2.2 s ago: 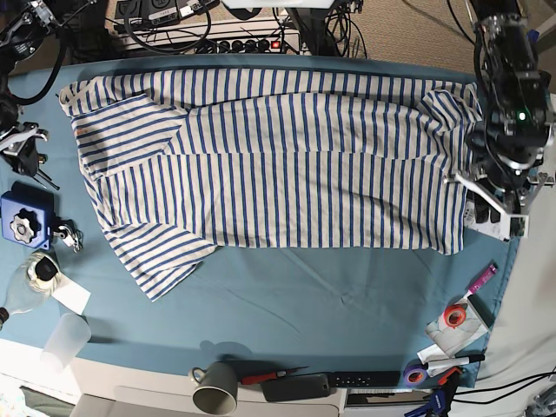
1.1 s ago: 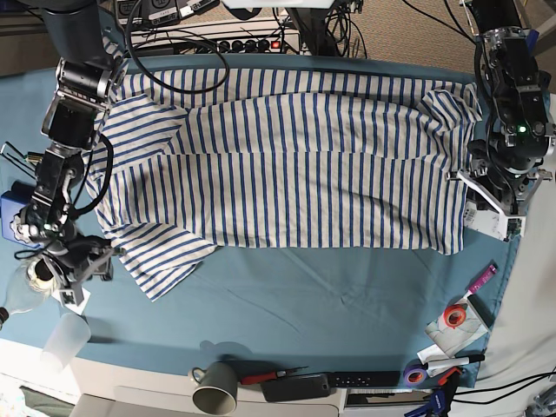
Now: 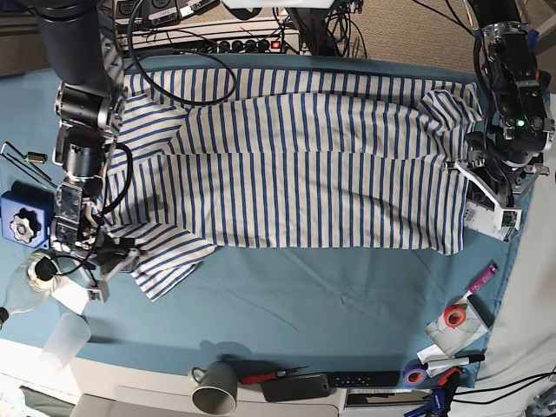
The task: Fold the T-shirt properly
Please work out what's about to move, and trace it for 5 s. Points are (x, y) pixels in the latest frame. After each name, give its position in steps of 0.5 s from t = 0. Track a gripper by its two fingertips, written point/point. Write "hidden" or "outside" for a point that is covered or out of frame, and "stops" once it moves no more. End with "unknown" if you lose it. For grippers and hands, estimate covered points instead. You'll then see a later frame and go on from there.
robot's left gripper: (487, 201)/(476, 201) (487, 201)/(476, 201) (487, 202)/(476, 201) (487, 202)/(476, 202) (487, 204)/(476, 204) (488, 205)/(476, 205) (488, 205)/(476, 205) (488, 205)/(476, 205) (486, 206)/(474, 206) (484, 206)/(472, 206) (485, 242)/(456, 239)
robot's right gripper: (135, 259)/(119, 258) (133, 256)/(132, 255) (118, 254)/(117, 254) (124, 249)/(123, 249) (124, 209)/(123, 209) (139, 207)/(132, 208) (102, 235)/(96, 236) (85, 247)/(71, 246) (109, 242)/(95, 238) (127, 235)/(114, 231) (130, 234)/(116, 231)

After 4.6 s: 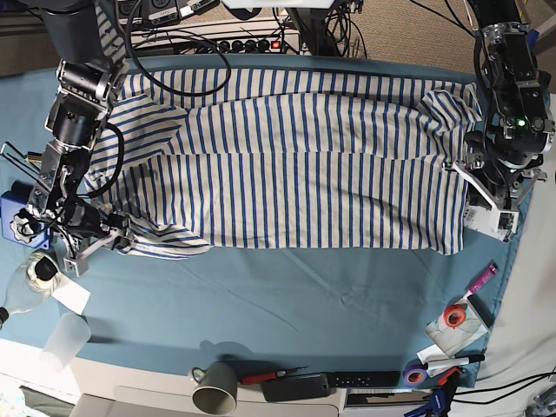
blue and white striped T-shirt: (270, 162) (270, 162) (270, 162) (270, 162) (270, 162) (270, 162) (270, 163) (270, 164) (266, 152) (264, 144) (264, 143)
robot's left gripper: (483, 206)/(471, 206) (485, 249)/(456, 248) (470, 251)/(446, 253) (457, 248)/(432, 248) (461, 246)/(444, 246) (438, 244)/(436, 244) (441, 258)/(439, 258) (436, 246)/(434, 247) (437, 201)/(435, 201) (440, 193)/(437, 192) (441, 185)/(438, 184)
robot's right gripper: (130, 236)/(117, 232) (130, 234)/(117, 231) (130, 234)/(116, 230) (130, 234)/(116, 230) (130, 234)/(116, 230) (122, 236)/(121, 236) (110, 253)/(109, 253) (105, 245)/(104, 245) (83, 216)/(82, 216) (83, 208)/(82, 208) (85, 202)/(85, 201)

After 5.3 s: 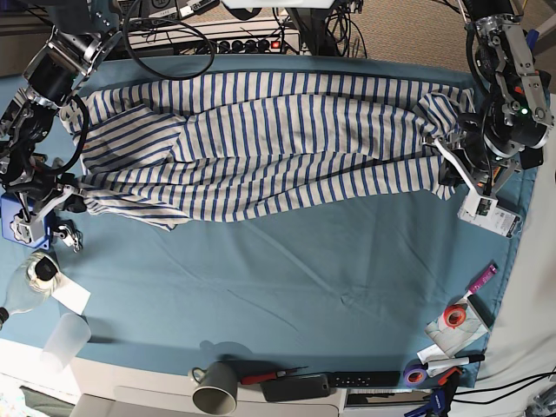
blue and white striped T-shirt: (264, 142) (264, 142) (264, 142) (264, 142) (264, 142) (264, 142) (263, 142) (262, 142) (261, 140) (261, 135) (260, 129)
robot's left gripper: (444, 186)/(441, 185) (444, 186)/(441, 185) (443, 188)/(440, 188) (441, 189)/(438, 188) (440, 189)/(438, 188) (440, 189)/(438, 188) (440, 191)/(438, 191) (439, 176)/(436, 175) (438, 166)/(436, 166) (436, 144)/(434, 143) (441, 123)/(438, 122)
robot's right gripper: (89, 199)/(84, 198) (83, 228)/(73, 226) (94, 224)/(79, 223) (95, 227)/(79, 224) (108, 210)/(92, 206) (97, 205)/(95, 205) (98, 237)/(97, 236) (127, 232)/(126, 232) (128, 209)/(127, 209) (66, 156)/(65, 156) (60, 134)/(59, 135)

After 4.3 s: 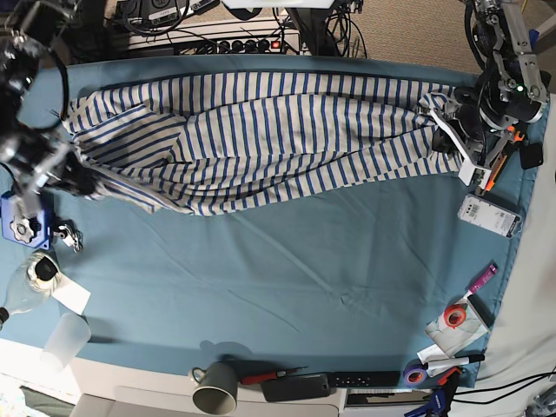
blue and white striped T-shirt: (261, 137) (261, 131) (260, 125) (259, 121) (259, 122) (258, 123) (258, 123) (258, 123) (257, 122) (255, 122) (250, 124)
robot's left gripper: (437, 152)/(435, 151) (434, 131)/(431, 130) (452, 132)/(449, 131) (464, 129)/(461, 128) (463, 130)/(461, 129) (475, 135)/(458, 130) (487, 136)/(463, 129) (475, 135)/(452, 131) (461, 124)/(442, 121) (441, 118)/(437, 117) (433, 150)/(429, 148)
robot's right gripper: (94, 181)/(93, 182) (55, 145)/(54, 146) (63, 122)/(62, 122) (49, 115)/(48, 115) (44, 112)/(42, 111) (54, 115)/(42, 113) (53, 113)/(41, 112) (53, 114)/(40, 113) (52, 116)/(40, 115) (51, 118)/(39, 117) (54, 123)/(43, 121)

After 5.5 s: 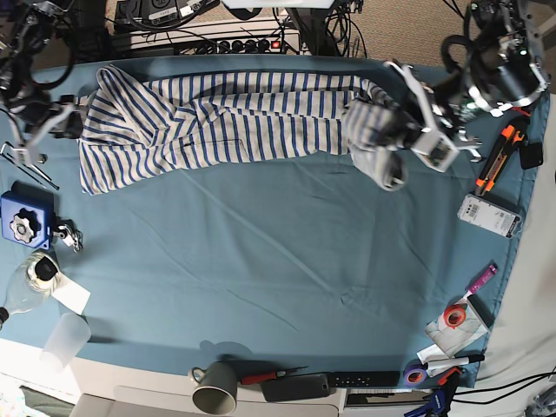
blue and white striped T-shirt: (233, 124) (207, 124) (200, 124) (195, 124) stops
robot's left gripper: (377, 144)/(373, 140) (268, 119)/(265, 114) (220, 121)/(217, 117) (203, 130)/(201, 126) (175, 131)/(164, 111) (267, 131)/(266, 130) (281, 126)/(280, 125) (276, 117)/(276, 117) stops
robot's right gripper: (85, 125)/(73, 125) (108, 120)/(95, 122) (107, 119)/(94, 122) (107, 121)/(94, 123) (107, 122)/(94, 124) (105, 132)/(93, 134) (105, 135)/(92, 138) (66, 155)/(54, 154) (69, 146)/(49, 141) (94, 129)/(79, 125) (100, 134)/(87, 131)

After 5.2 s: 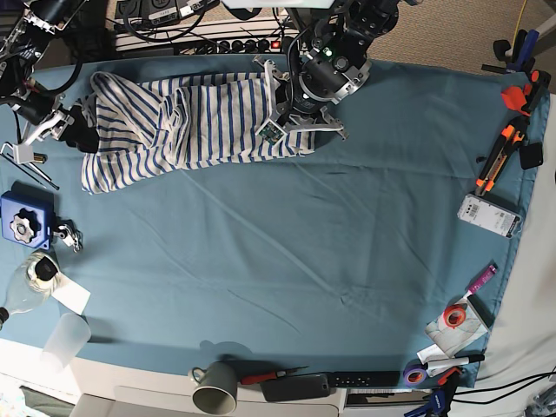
blue and white striped T-shirt: (191, 125) (191, 125) (191, 125) (191, 127) (191, 130) (191, 133) (187, 135) (184, 139) (182, 155) (169, 188) (166, 197)
robot's left gripper: (276, 118)/(276, 117) (275, 119)/(274, 119) (274, 119)/(274, 119) (274, 120)/(274, 119) (271, 118)/(270, 117) (242, 106)/(242, 106) (232, 124)/(231, 124) (285, 106)/(284, 106) (285, 108)/(285, 107) (284, 109)/(284, 109) (298, 116)/(298, 115)
robot's right gripper: (102, 141)/(90, 139) (99, 152)/(86, 149) (90, 135)/(74, 130) (119, 151)/(104, 147) (120, 136)/(116, 136) (125, 176)/(121, 178) (129, 181)/(126, 183) (121, 197)/(118, 199) (123, 234)/(118, 236) (88, 282)/(84, 282) (126, 275)/(122, 277)

